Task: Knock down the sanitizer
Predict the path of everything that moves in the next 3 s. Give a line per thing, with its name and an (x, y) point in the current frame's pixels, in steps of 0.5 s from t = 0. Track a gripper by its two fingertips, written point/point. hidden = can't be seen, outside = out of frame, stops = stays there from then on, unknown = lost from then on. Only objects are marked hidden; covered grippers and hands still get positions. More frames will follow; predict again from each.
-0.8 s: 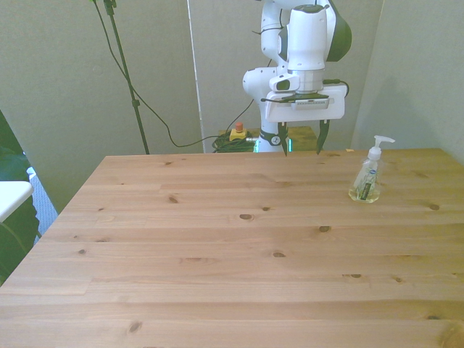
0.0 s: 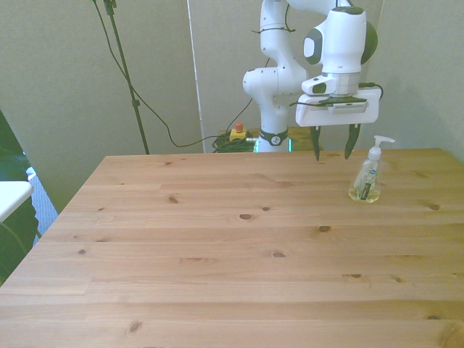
clear sanitizer pump bottle: (368, 176) (368, 176) (368, 178) (363, 197) (355, 221) stops
robot gripper: (318, 160)/(346, 159) (346, 166)/(362, 165) (365, 172)/(371, 172) (366, 179)/(370, 179) (354, 187)/(357, 187) (350, 188)/(356, 188) (351, 184)/(362, 184)

